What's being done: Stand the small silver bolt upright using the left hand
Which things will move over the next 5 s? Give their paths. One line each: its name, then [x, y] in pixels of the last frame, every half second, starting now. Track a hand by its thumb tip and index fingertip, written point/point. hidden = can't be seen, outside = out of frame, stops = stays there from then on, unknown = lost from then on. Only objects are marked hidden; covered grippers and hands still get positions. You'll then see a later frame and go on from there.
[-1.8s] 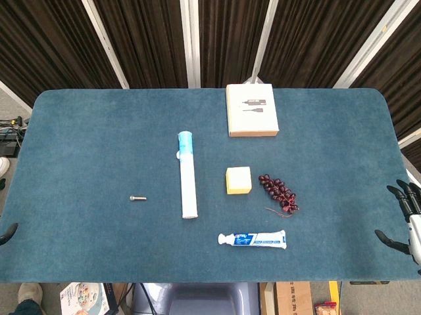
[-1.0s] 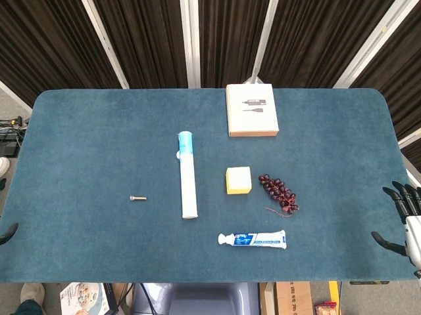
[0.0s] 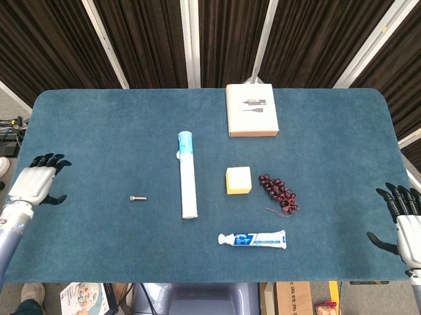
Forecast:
left robot hand: [66, 196]/[71, 164] [96, 200]/[100, 172] [124, 204]/[127, 180] [138, 205]/[141, 188] [144, 205]/[146, 191] [145, 205]/[147, 195] [145, 203]/[146, 198] [145, 203]/[146, 198] [145, 202]/[145, 197] [144, 199]/[144, 195] [146, 197]/[147, 192]

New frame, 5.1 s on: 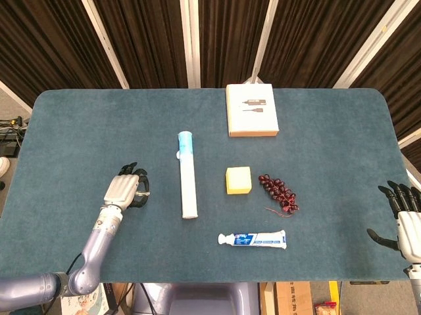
small silver bolt: [142, 193] [149, 195] [147, 198] [145, 200] [141, 202] [137, 204] [133, 206] [130, 206] stops
left robot hand: [147, 196]/[147, 192] [151, 197]/[152, 192] [148, 201]/[148, 196] [145, 203]/[146, 198] [142, 204]/[142, 199] [139, 206]/[138, 201] [135, 208]/[134, 203] [131, 210]/[133, 201] [124, 210]/[127, 185] [101, 200]/[102, 167] [49, 207]/[43, 171]
right robot hand: [367, 229]/[378, 186] [366, 230]/[378, 187] [365, 230]/[376, 187] [365, 230]/[375, 188] [364, 230]/[374, 188] [364, 230]/[374, 188] [363, 230]/[373, 188] [363, 230]/[373, 188] [362, 231]/[372, 188] [361, 231]/[371, 188] [360, 233]/[368, 190]

